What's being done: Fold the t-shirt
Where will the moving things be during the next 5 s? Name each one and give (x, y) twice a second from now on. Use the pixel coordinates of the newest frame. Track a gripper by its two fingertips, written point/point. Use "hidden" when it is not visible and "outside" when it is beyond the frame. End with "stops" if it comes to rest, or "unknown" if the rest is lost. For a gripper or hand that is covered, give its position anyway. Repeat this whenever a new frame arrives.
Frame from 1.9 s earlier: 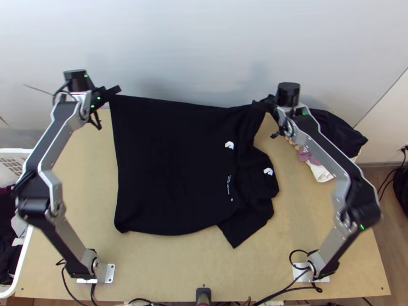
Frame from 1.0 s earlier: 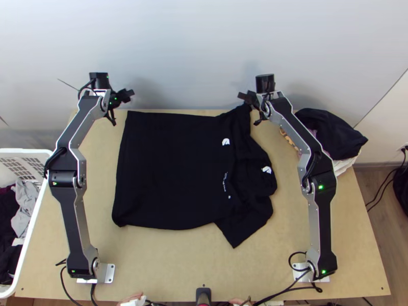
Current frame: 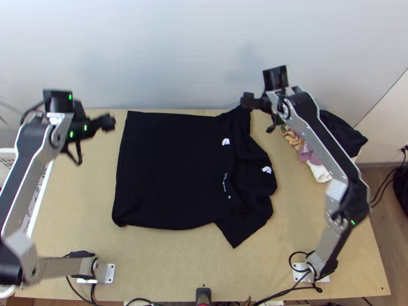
black t-shirt with white logos: (191, 171) (191, 171) (191, 171) (191, 170) (191, 169) (190, 168) (190, 168) (190, 170) (189, 178) (187, 193) (186, 194)
robot's left gripper: (95, 129)/(115, 122) (98, 189)/(119, 185) (103, 218)/(122, 215) (115, 214)/(115, 214) (100, 204)/(100, 204) (99, 200)/(99, 200) (99, 200)/(99, 200) (99, 198)/(99, 198) (98, 214)/(98, 214) (94, 224)/(94, 224) (87, 202)/(108, 204)
robot's right gripper: (248, 99)/(272, 101) (266, 130)/(293, 130) (271, 158)/(298, 155) (252, 200)/(275, 194) (235, 229)/(254, 217) (218, 243)/(234, 228) (222, 238)/(230, 229) (232, 240)/(233, 240) (234, 259)/(234, 259) (237, 285)/(237, 285) (229, 276)/(241, 254)

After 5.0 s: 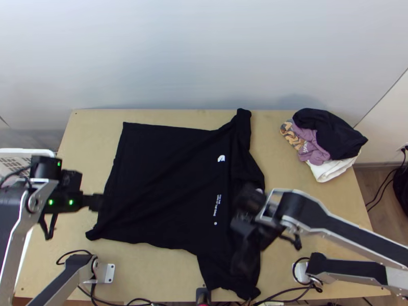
black t-shirt with white logos: (186, 194) (186, 194) (186, 194) (186, 194) (186, 194) (186, 194) (186, 193) (185, 192) (181, 178) (180, 181) (181, 189)
robot's left gripper: (87, 202)/(108, 204) (95, 154)/(115, 147) (106, 131)/(124, 124) (115, 124)/(132, 119) (127, 128)/(132, 127) (128, 120)/(128, 120) (126, 119)/(126, 119) (124, 117)/(124, 117) (109, 106)/(109, 106) (102, 110)/(102, 110) (94, 136)/(94, 136)
robot's right gripper: (229, 276)/(241, 254) (220, 184)/(239, 177) (239, 129)/(262, 130) (252, 110)/(274, 114) (247, 110)/(268, 113) (229, 115)/(248, 117) (237, 115)/(242, 115) (246, 107)/(246, 107) (263, 89)/(264, 89) (256, 104)/(256, 104) (254, 135)/(254, 135)

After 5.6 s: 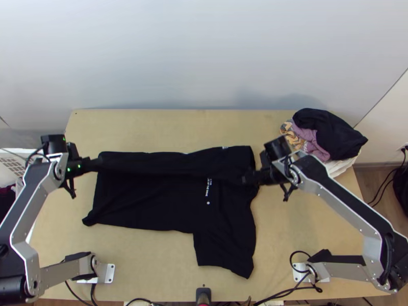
black t-shirt with white logos: (182, 198) (182, 199) (182, 199) (182, 200) (182, 200) (182, 200) (182, 199) (181, 198) (179, 191) (177, 180) (176, 173)
robot's left gripper: (91, 164)/(91, 164) (85, 180)/(105, 173) (78, 202)/(100, 199) (80, 218)/(101, 219) (94, 213)/(95, 213) (94, 208)/(94, 208) (93, 206)/(93, 206) (91, 204)/(91, 204) (93, 197)/(93, 197) (88, 171)/(88, 171) (92, 146)/(92, 146)
robot's right gripper: (252, 179)/(252, 179) (245, 187)/(265, 185) (246, 189)/(268, 187) (243, 206)/(265, 201) (240, 240)/(260, 230) (240, 276)/(257, 258) (241, 275)/(247, 267) (237, 257)/(237, 256) (238, 215)/(238, 215) (246, 167)/(247, 167) (248, 142)/(249, 142)

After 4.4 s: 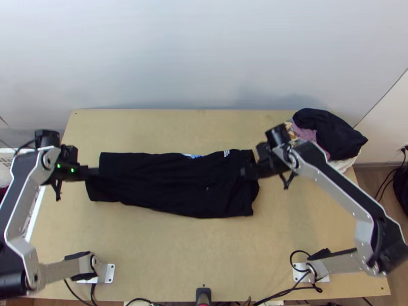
black t-shirt with white logos: (177, 182) (176, 173) (177, 170) (177, 171) (177, 171) (177, 171) (178, 170) (177, 168) (180, 164) (194, 163) (209, 164)
robot's left gripper: (89, 177)/(89, 177) (89, 148)/(89, 148) (100, 145)/(100, 145) (90, 145)/(109, 139) (85, 161)/(104, 156) (99, 168)/(117, 166) (114, 163)/(115, 163) (121, 147)/(122, 147) (133, 145)/(134, 145) (154, 133)/(155, 133) (195, 137)/(197, 137)
robot's right gripper: (245, 175)/(245, 175) (249, 145)/(249, 145) (247, 140)/(247, 140) (235, 134)/(254, 139) (214, 156)/(236, 153) (204, 170)/(225, 164) (194, 169)/(215, 162) (184, 177)/(204, 170) (189, 177)/(207, 171) (195, 158)/(215, 153) (240, 152)/(262, 150)

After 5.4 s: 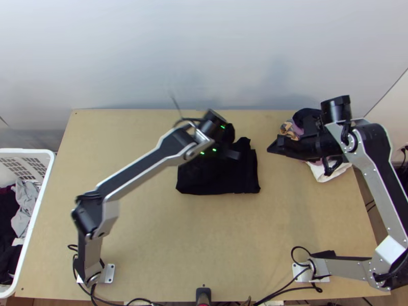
black t-shirt with white logos: (219, 165) (221, 169) (221, 169) (221, 169) (221, 169) (221, 169) (221, 169) (221, 169) (221, 168) (230, 162) (269, 138)
robot's left gripper: (225, 149)/(226, 149) (236, 156)/(251, 161) (220, 131)/(244, 136) (174, 124)/(199, 125) (142, 127)/(166, 125) (106, 137)/(131, 131) (98, 144)/(122, 136) (108, 150)/(130, 142) (110, 156)/(131, 148) stops
robot's right gripper: (266, 149)/(287, 154) (270, 152)/(291, 159) (259, 152)/(281, 156) (224, 160)/(244, 159) (234, 171)/(254, 169) (221, 189)/(238, 171) (213, 196)/(223, 174) (215, 199)/(218, 178) (215, 192)/(215, 172) (217, 173)/(217, 172) (226, 142)/(227, 141)

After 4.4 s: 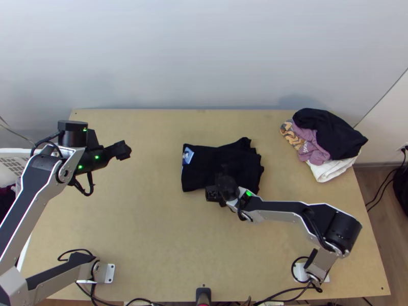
black t-shirt with white logos: (222, 166) (261, 143) (300, 119) (335, 100) (366, 89) (391, 87) (332, 119) (335, 127) (333, 124) (333, 124) (331, 133)
robot's left gripper: (111, 157)/(131, 149) (111, 157)/(132, 149) (110, 160)/(131, 152) (107, 167)/(128, 158) (97, 172)/(118, 163) (101, 175)/(122, 166) (89, 179)/(111, 170) (87, 181)/(109, 172) (89, 185)/(111, 176) (89, 187)/(111, 178) (88, 194)/(110, 185)
robot's right gripper: (216, 177)/(216, 173) (222, 149)/(222, 148) (276, 111)/(277, 110) (362, 87)/(363, 86) (385, 75)/(387, 75) outside (335, 107)/(336, 107) (330, 133)/(341, 130) (337, 111)/(368, 108) (333, 91)/(363, 91) (319, 127)/(343, 129)

